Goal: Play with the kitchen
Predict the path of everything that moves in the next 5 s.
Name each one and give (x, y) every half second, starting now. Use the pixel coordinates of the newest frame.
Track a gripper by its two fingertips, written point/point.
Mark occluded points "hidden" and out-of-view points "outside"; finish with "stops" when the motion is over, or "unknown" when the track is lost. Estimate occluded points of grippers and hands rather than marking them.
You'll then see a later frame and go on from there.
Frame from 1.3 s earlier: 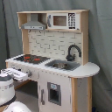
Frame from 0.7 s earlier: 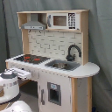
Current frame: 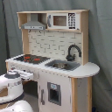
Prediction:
white robot gripper: (25, 71)/(32, 73) (26, 72)/(33, 75) (26, 72)/(34, 74) (26, 72)/(32, 74) (27, 72)/(31, 75) (27, 72)/(31, 75) (27, 71)/(31, 75) (28, 71)/(31, 76) (28, 71)/(31, 76) (28, 71)/(30, 76) (29, 71)/(30, 76)

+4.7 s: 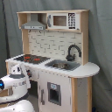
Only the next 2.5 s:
white robot gripper: (29, 71)/(30, 76) (29, 71)/(30, 76) (29, 71)/(29, 77) (24, 70)/(26, 80) (21, 71)/(24, 82) (18, 71)/(22, 84)

